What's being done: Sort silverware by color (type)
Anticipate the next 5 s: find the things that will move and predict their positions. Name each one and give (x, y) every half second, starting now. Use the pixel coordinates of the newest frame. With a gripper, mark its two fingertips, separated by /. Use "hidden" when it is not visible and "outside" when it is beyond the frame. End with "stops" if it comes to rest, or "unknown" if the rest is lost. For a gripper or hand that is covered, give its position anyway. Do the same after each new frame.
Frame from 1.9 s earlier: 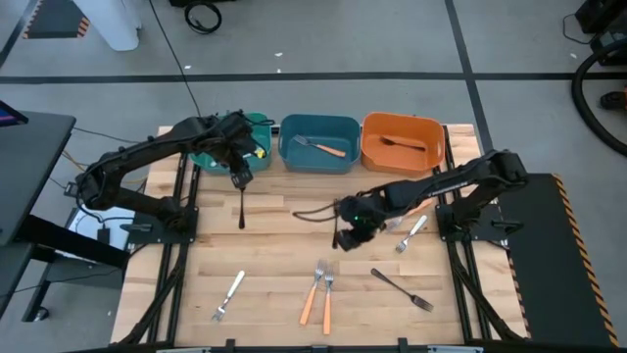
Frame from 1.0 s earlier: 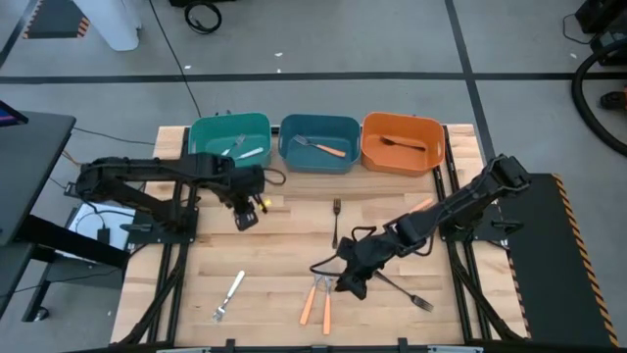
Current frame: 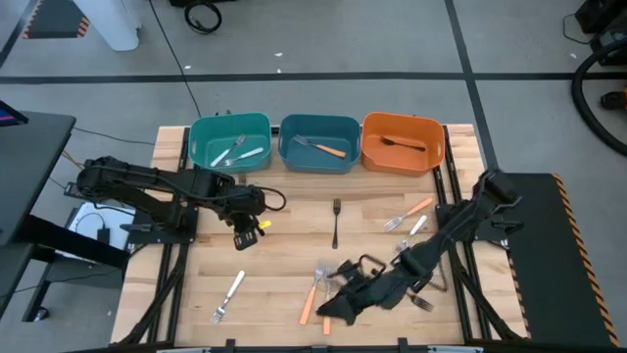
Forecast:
orange-handled fork: (327, 299) (327, 299) (327, 299) (327, 299) (327, 299) (327, 299) (330, 298) (337, 297) (345, 300) (345, 302) (350, 284)
robot's right gripper: (316, 314)/(319, 311) (313, 313)/(320, 310) (323, 305)/(331, 303) (325, 302)/(333, 300) (328, 298)/(336, 296) (329, 297)/(337, 295) (327, 295)/(335, 293) (342, 293)/(348, 292) (345, 294)/(346, 294) (340, 297)/(341, 297) (340, 289)/(340, 289)

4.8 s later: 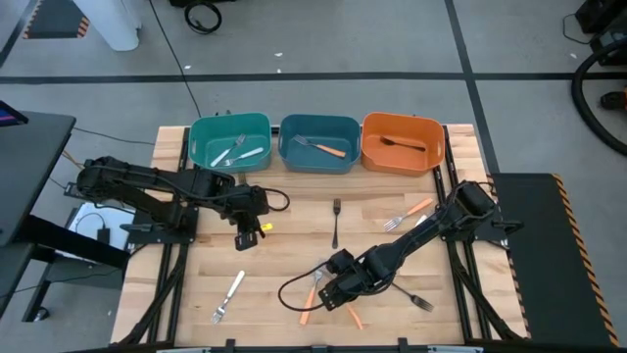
orange-handled fork: (344, 298) (359, 262) (373, 227) (386, 185) (354, 144) (329, 142) (323, 148) (321, 157) stops
robot's left gripper: (258, 222)/(259, 229) (260, 222)/(262, 229) (273, 214)/(275, 220) (279, 185)/(283, 189) (287, 139)/(291, 143) (280, 127)/(283, 133) (278, 128)/(282, 133) (272, 119)/(277, 123) (272, 116)/(276, 120) (272, 116)/(276, 120) (275, 124)/(279, 129)
robot's right gripper: (338, 292)/(338, 292) (345, 284)/(346, 284) (358, 249)/(358, 249) (375, 184)/(375, 184) (350, 119)/(350, 119) (317, 113)/(317, 112) (318, 132)/(318, 131) (321, 125)/(323, 122) (349, 97)/(352, 93) (378, 116)/(383, 110) (378, 148)/(383, 144)

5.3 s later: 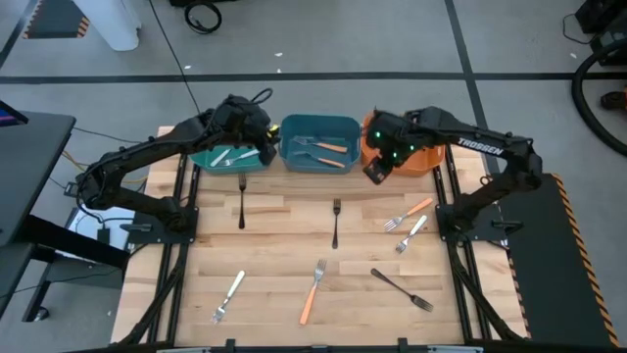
black fork: (403, 290) (403, 290) (403, 290) (403, 290) (403, 290) (403, 290) (402, 291) (398, 280) (396, 234) (402, 164) (400, 131)
robot's left gripper: (276, 134)/(280, 139) (276, 135)/(280, 141) (276, 139)/(280, 144) (283, 167)/(286, 172) (287, 186)/(290, 191) (288, 198)/(291, 203) (288, 198)/(291, 204) (276, 202)/(279, 208) (276, 196)/(279, 201) (280, 166)/(284, 171) (281, 133)/(285, 138)
robot's right gripper: (374, 173)/(379, 168) (387, 222)/(391, 216) (403, 254)/(406, 247) (411, 291)/(413, 283) (411, 291)/(414, 285) (406, 296)/(409, 290) (403, 295)/(406, 290) (402, 288)/(403, 287) (395, 234)/(395, 234) (400, 170)/(401, 170) (399, 135)/(399, 135)

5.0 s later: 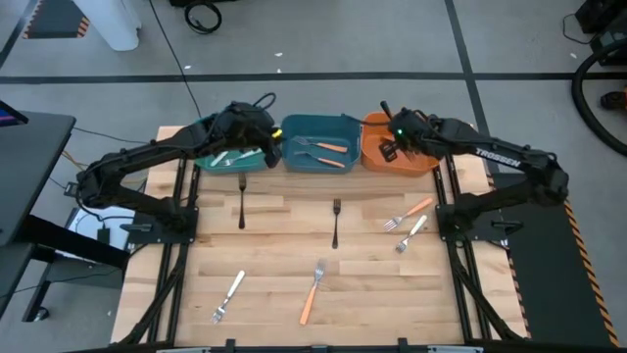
black fork: (400, 131) (401, 134) (399, 143) (400, 151) stops
robot's left gripper: (281, 133)/(285, 138) (275, 125)/(280, 129) (274, 124)/(279, 128) (274, 125)/(279, 128) (265, 137)/(271, 140) (258, 150)/(264, 152) (245, 160)/(251, 162) (242, 185)/(248, 186) (241, 200)/(247, 201) (251, 240)/(257, 242) (226, 283)/(232, 285)
robot's right gripper: (399, 135)/(399, 135) (401, 135)/(401, 134) (401, 142)/(402, 139) (403, 137)/(405, 133) (407, 131)/(410, 128) (409, 129)/(412, 126) (408, 130)/(411, 126) (408, 129)/(411, 125) (402, 128)/(405, 125) stops

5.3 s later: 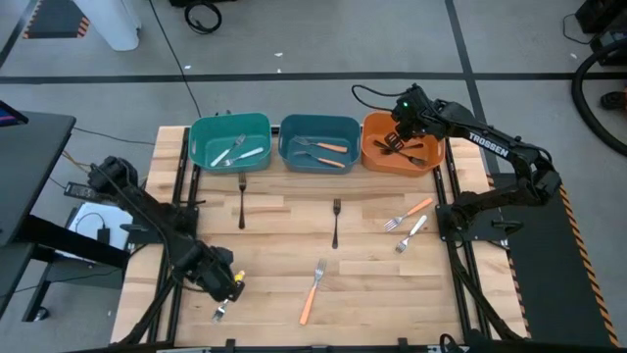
white-handled fork: (228, 297) (228, 297) (228, 298) (234, 293) (265, 268) (301, 215) (318, 167) (319, 155) stops
robot's left gripper: (219, 288)/(225, 291) (229, 294)/(234, 298) (225, 288)/(229, 291) (235, 288)/(238, 290) (264, 267)/(266, 268) (307, 211)/(309, 212) (317, 166)/(318, 166) (319, 150)/(321, 151) stops
robot's right gripper: (398, 131)/(402, 128) (398, 132)/(402, 129) (398, 134)/(401, 131) (398, 135)/(401, 133) (395, 138)/(398, 136) (376, 163)/(378, 161) (356, 151)/(357, 147) (327, 135)/(329, 132) (317, 141)/(321, 137) stops

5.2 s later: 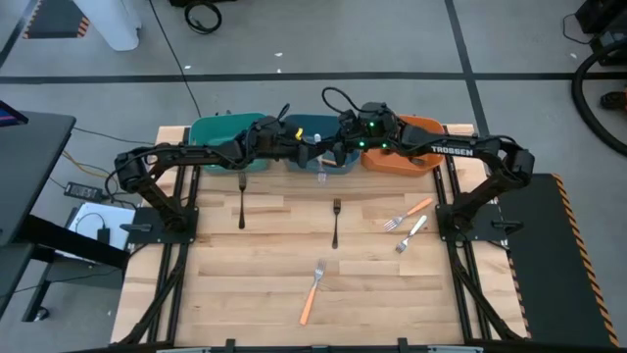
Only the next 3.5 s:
white-handled fork: (319, 158) (319, 160) (276, 142) (242, 137) (234, 147) (233, 153) stops
robot's left gripper: (323, 149)/(325, 151) (324, 150)/(324, 151) (297, 140)/(297, 141) (236, 120)/(238, 121) (237, 135)/(239, 138) (237, 133)/(241, 136) (231, 168)/(235, 171) (235, 187)/(240, 187)
robot's right gripper: (317, 143)/(318, 142) (317, 142)/(319, 139) (327, 123)/(330, 119) (334, 120)/(337, 116) (334, 120)/(337, 116) (332, 125)/(335, 121) (330, 133)/(333, 128) (336, 137)/(338, 131)

